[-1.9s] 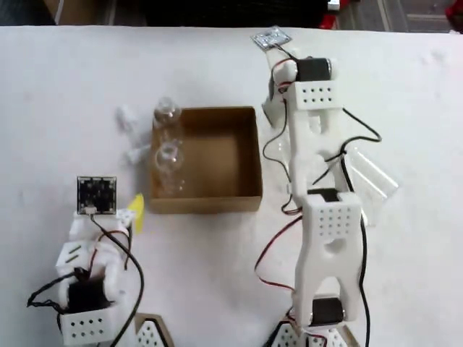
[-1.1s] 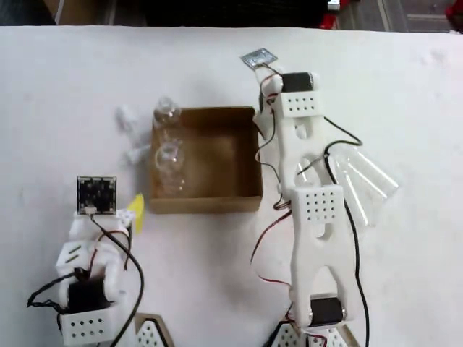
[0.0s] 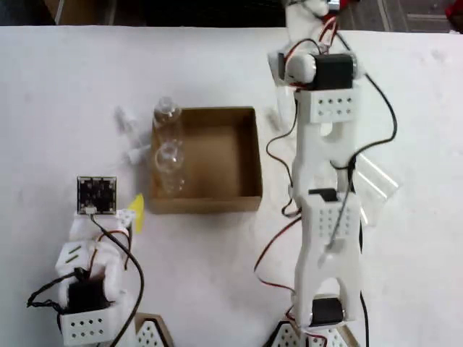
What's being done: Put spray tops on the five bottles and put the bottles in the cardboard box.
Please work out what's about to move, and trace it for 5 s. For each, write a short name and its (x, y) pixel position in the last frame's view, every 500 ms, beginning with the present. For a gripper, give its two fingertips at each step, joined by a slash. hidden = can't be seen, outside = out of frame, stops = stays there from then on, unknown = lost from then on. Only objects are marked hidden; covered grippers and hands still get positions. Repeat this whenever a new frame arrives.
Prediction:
clear plastic bottle: (292, 119) (256, 126) (235, 125) (233, 119) (236, 116) (242, 119) (244, 120) (244, 120) (245, 121) (242, 124) (239, 126)
right gripper: (281, 87)/(296, 83) (250, 86)/(265, 83) (231, 81)/(248, 79) (227, 83)/(244, 80) (226, 88)/(241, 82) (234, 93)/(248, 88) (236, 94)/(252, 88) (236, 93)/(255, 88) (236, 93)/(258, 87) (226, 95)/(249, 87) (199, 112)/(222, 104)

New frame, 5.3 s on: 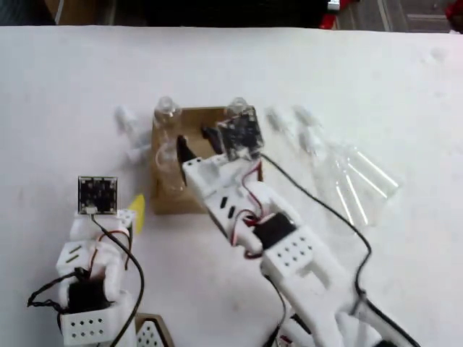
clear plastic bottle: (171, 168) (171, 168) (171, 168) (171, 168) (171, 168) (163, 172) (164, 173) (164, 173) (165, 174) (166, 176) (165, 180)
right gripper: (180, 135)/(203, 127) (160, 148)/(182, 137) (160, 153)/(182, 142) (157, 149)/(179, 140) (158, 152)/(184, 140) (146, 160)/(171, 148) (152, 153)/(168, 142) (151, 154)/(167, 143) (152, 154)/(171, 143) (165, 147)/(190, 137) (226, 114)/(260, 108)

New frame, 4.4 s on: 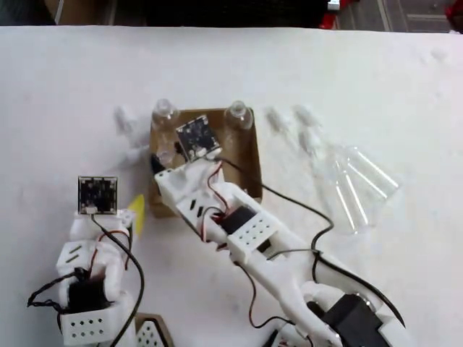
clear plastic bottle: (349, 197) (349, 197) (349, 197) (349, 197) (349, 197) (349, 197) (349, 197) (349, 197) (349, 197) (347, 203) (346, 206)
white spray top: (310, 147) hidden hidden (310, 147) (310, 147) (310, 147) (310, 147) (310, 147) (310, 147) (308, 147) (299, 150)
right gripper: (153, 154)/(176, 142) (214, 121)/(246, 113) (282, 106)/(322, 104) (365, 169)/(403, 174) (377, 228)/(409, 236) (377, 218)/(409, 224) (378, 208)/(409, 212) (356, 181)/(387, 179) (329, 150)/(358, 141) (335, 162)/(359, 147) (339, 158)/(353, 147)

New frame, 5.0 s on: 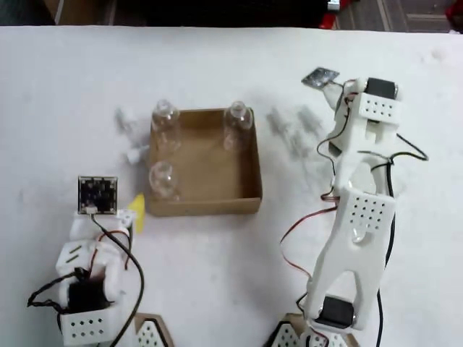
clear plastic bottle: (373, 173) (381, 175) (388, 178) (397, 183) (416, 199) (425, 207) (420, 207) (420, 207) (420, 206) (420, 205) (428, 190)
right gripper: (339, 158)/(353, 147) (344, 154)/(358, 143) (349, 149)/(363, 138) (354, 149)/(368, 139) (386, 194)/(401, 188) (422, 244)/(439, 244) (416, 243)/(433, 243) (417, 243)/(433, 242) (416, 242)/(433, 242) (416, 241)/(433, 241) (422, 228)/(439, 227)

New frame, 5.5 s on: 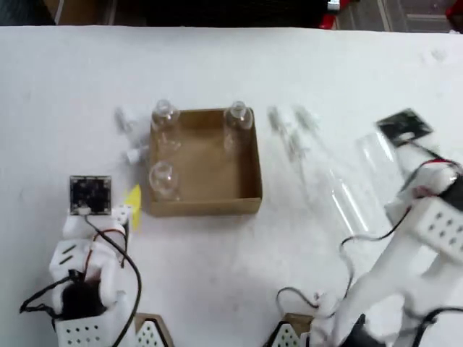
clear plastic bottle: (383, 172) (293, 163) (222, 187) (198, 197) (209, 201) (219, 204) (219, 165) (212, 139) (209, 144) (203, 148) (200, 148)
left gripper: (93, 188)/(138, 185) (99, 169)/(151, 163) (126, 170)/(190, 176) (141, 168)/(202, 174) (143, 169)/(203, 175) (145, 169)/(204, 175) (88, 179)/(149, 165) (51, 196)/(97, 167) stops
right gripper: (391, 215)/(407, 206) (316, 199)/(330, 188) (253, 218)/(263, 204) (233, 227)/(242, 213) (234, 229)/(246, 214) (236, 230)/(249, 216) (222, 175)/(236, 163) (206, 139)/(221, 130) (201, 139)/(217, 131) (194, 141)/(210, 133) (191, 141)/(211, 132)

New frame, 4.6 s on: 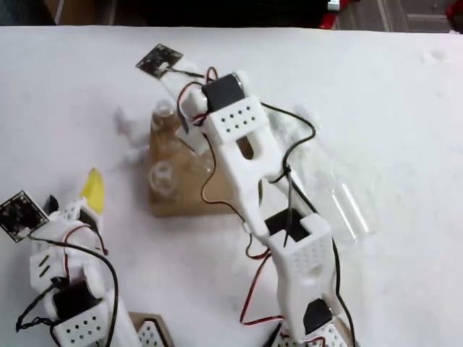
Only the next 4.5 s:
right gripper: (192, 141)/(208, 133) (190, 141)/(211, 131) (205, 126)/(232, 115) (292, 131)/(324, 122) (339, 150)/(370, 141) (332, 166)/(359, 153) (324, 181)/(347, 165) (323, 183)/(343, 169) (324, 180)/(340, 168) (326, 177)/(340, 166)

